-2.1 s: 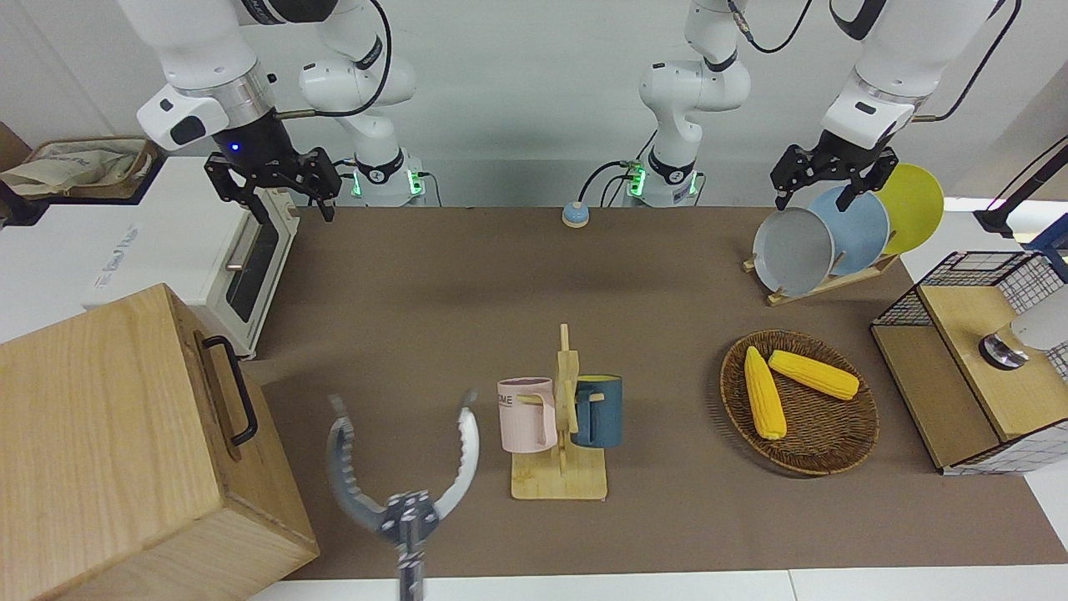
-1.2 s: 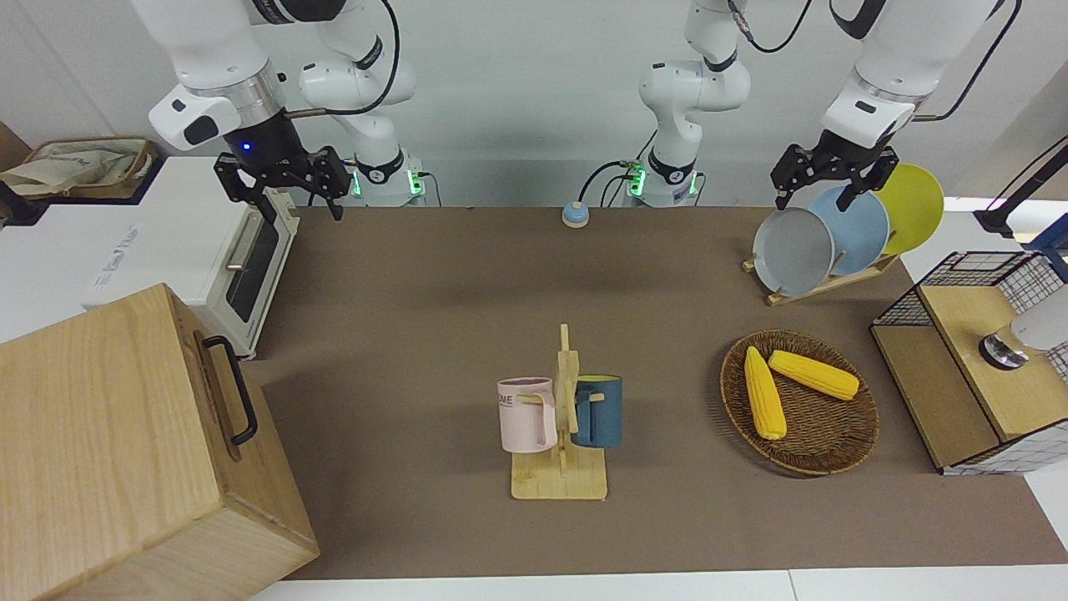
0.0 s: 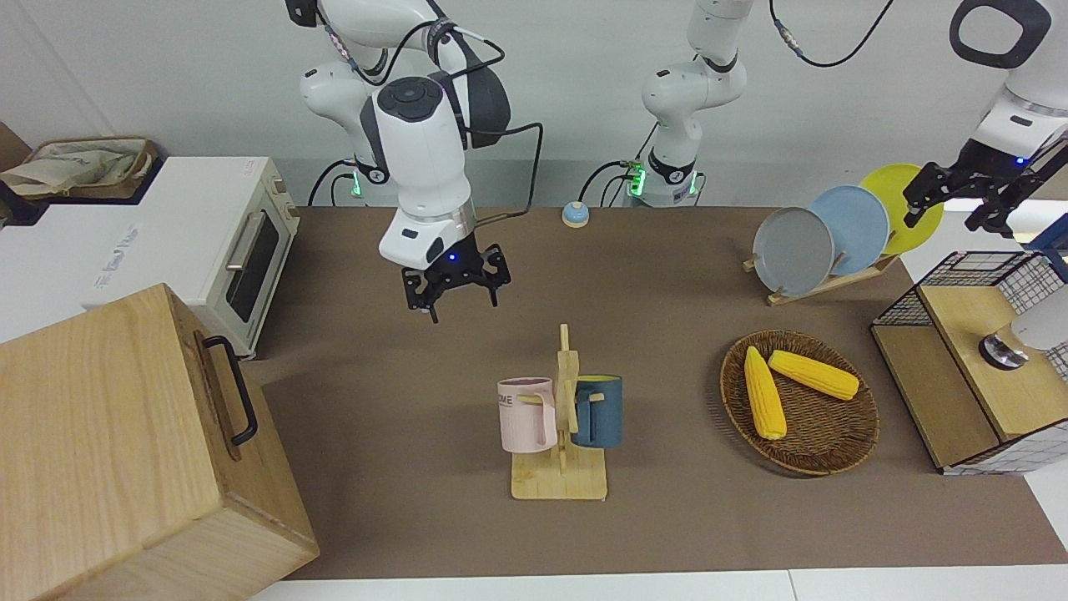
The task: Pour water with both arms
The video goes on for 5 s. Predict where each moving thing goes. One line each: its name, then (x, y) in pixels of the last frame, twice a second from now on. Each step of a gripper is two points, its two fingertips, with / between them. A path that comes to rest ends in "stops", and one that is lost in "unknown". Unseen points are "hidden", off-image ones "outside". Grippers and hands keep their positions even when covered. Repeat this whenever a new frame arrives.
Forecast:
pink mug: (527, 414) (527, 414) (527, 414) (527, 412) (523, 411) (516, 412) (486, 411) (446, 404) (427, 374) (456, 318) (542, 287)
white bottle with silver cap: (1035, 327) (1035, 327) (1035, 327) (1035, 327) (1035, 327) (1035, 327) (1035, 327) (1044, 323) (1040, 279) (1017, 247) (948, 224)
left gripper: (436, 322)/(496, 305) (454, 369)/(514, 349) (474, 406)/(522, 384) (488, 408)/(510, 390) (489, 409)/(499, 394) (483, 411)/(491, 396) (452, 409)/(462, 392) (413, 402)/(423, 385) (395, 374)/(406, 357) (428, 316)/(439, 302) (519, 282)/(531, 270)
right gripper: (910, 227)/(971, 230) (960, 240)/(1019, 244) (1000, 265)/(1055, 269) (1008, 301)/(1057, 300) (1013, 321)/(1052, 315) (1019, 333)/(1045, 322) (1020, 334)/(1045, 322) (1040, 324)/(1063, 313) (1040, 282)/(1063, 272) (989, 258)/(1018, 247) (910, 241)/(948, 230)

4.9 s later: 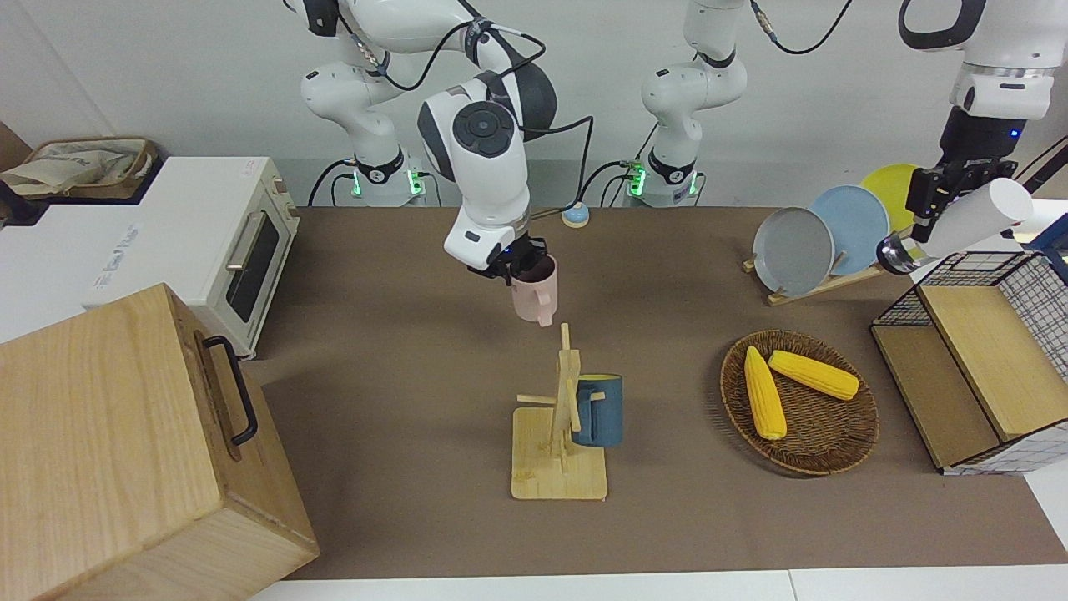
pink mug: (534, 289) (592, 276) (622, 289) (631, 300) stops
white bottle with silver cap: (958, 225) (883, 218) (814, 204) (769, 204) (766, 204) (754, 204) (716, 207) (688, 213) (672, 220) (656, 227) (651, 233)
left gripper: (511, 284)/(522, 272) (573, 270)/(585, 260) (604, 280)/(617, 270) (608, 290)/(625, 282) (597, 289)/(643, 285) (568, 259)/(621, 263) (474, 239)/(532, 243) (398, 229)/(459, 230) (349, 222)/(411, 222) (300, 215)/(363, 214) (278, 215)/(342, 214)
right gripper: (919, 242)/(958, 230) (846, 231)/(886, 224) (781, 219)/(823, 212) (741, 215)/(784, 210) (736, 215)/(779, 210) (725, 214)/(769, 210) (690, 214)/(732, 212) (663, 218)/(706, 218) (648, 224)/(691, 224) (632, 231)/(677, 231) (628, 234)/(672, 234)

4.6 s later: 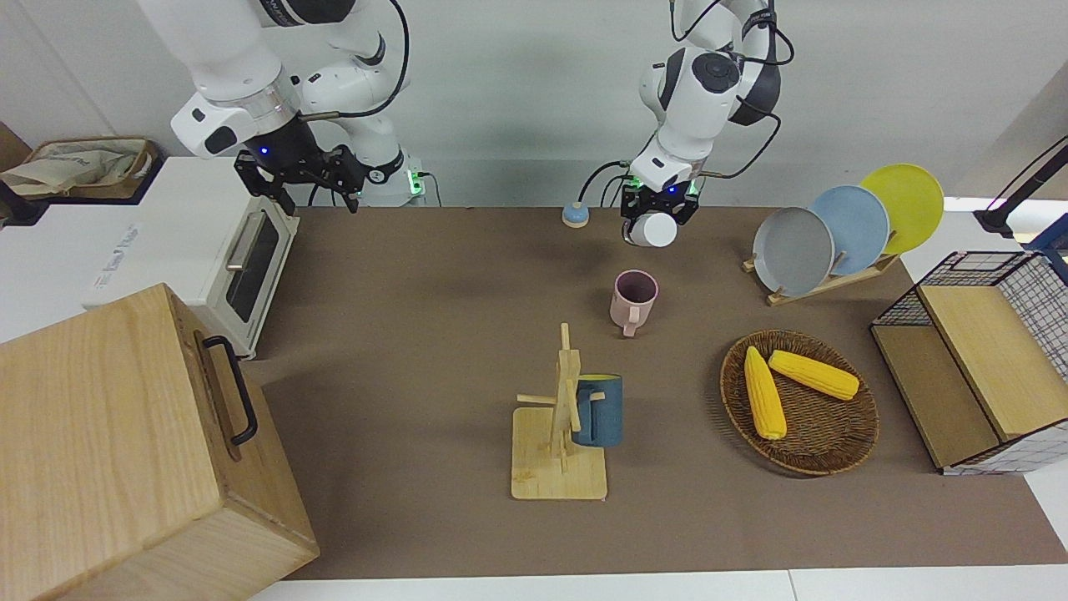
left gripper: (290, 214)/(354, 212) (275, 215)/(339, 214) (261, 217)/(324, 217) (247, 218)/(310, 218) (237, 214)/(301, 216) (242, 214)/(307, 215) (249, 214)/(316, 214) stops

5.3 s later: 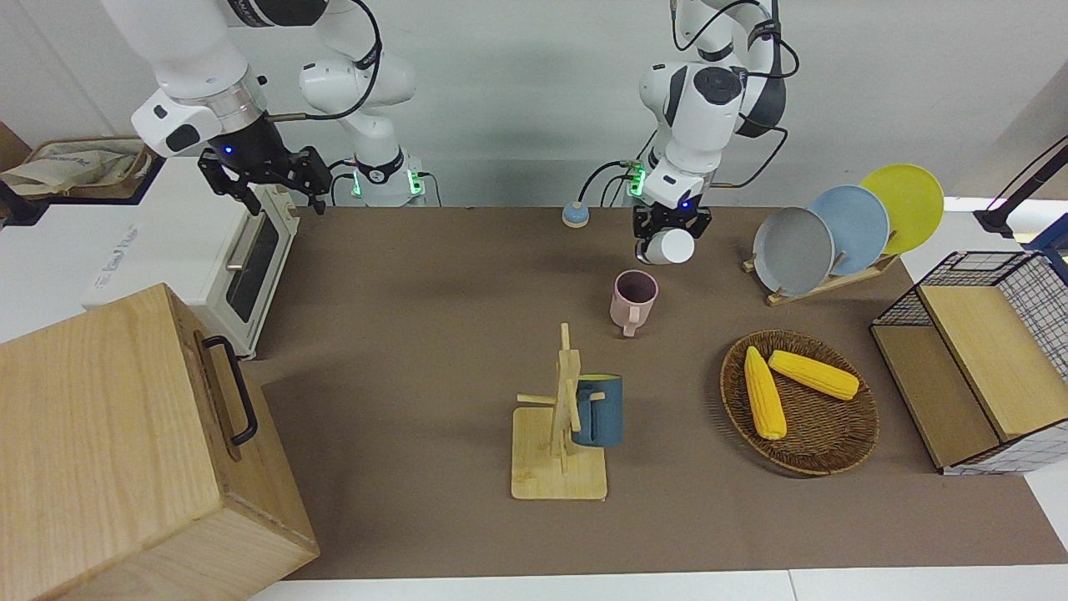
white bottle with silver cap: (666, 245) (755, 243) (843, 240) (932, 239) (1023, 271) (1049, 288) (1048, 298) (1043, 303) (1036, 307) stops
right gripper: (643, 252)/(686, 249) (727, 253)/(768, 247) (811, 254)/(851, 245) (897, 257)/(934, 245) (1004, 284)/(1033, 270) (1046, 286)/(1065, 275) (1042, 296)/(1065, 286) (1031, 305)/(1056, 295) (1019, 313)/(1046, 304) (1010, 319)/(1041, 310) (1010, 310)/(1057, 306)

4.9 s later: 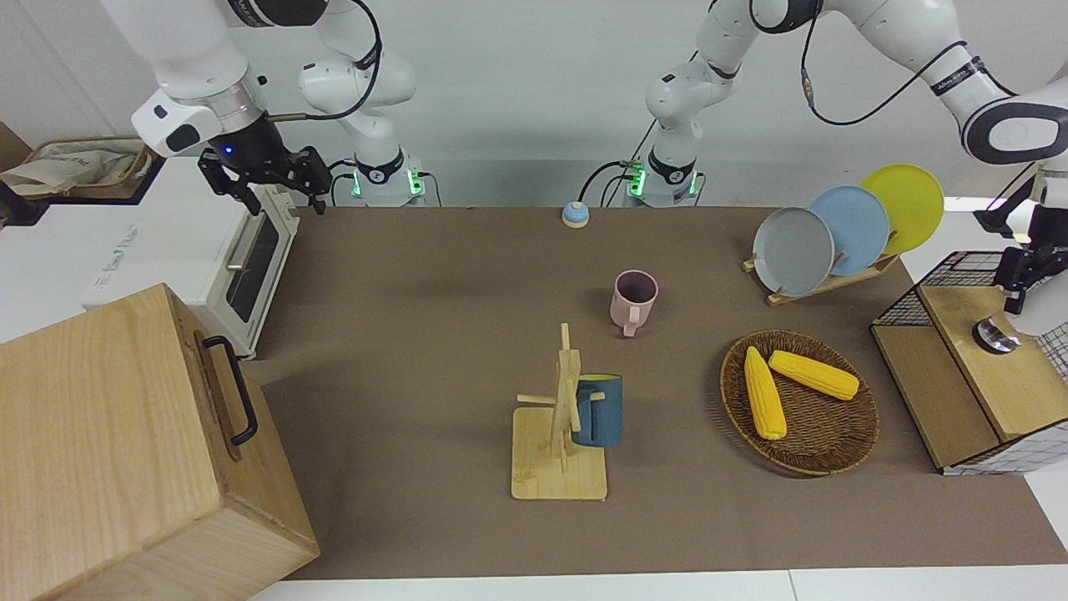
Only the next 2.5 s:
right gripper: (1011, 314)/(1056, 309) (1002, 287)/(1057, 285) (976, 260)/(1031, 258) (922, 237)/(977, 234) (843, 237)/(903, 235) (777, 231)/(840, 234)

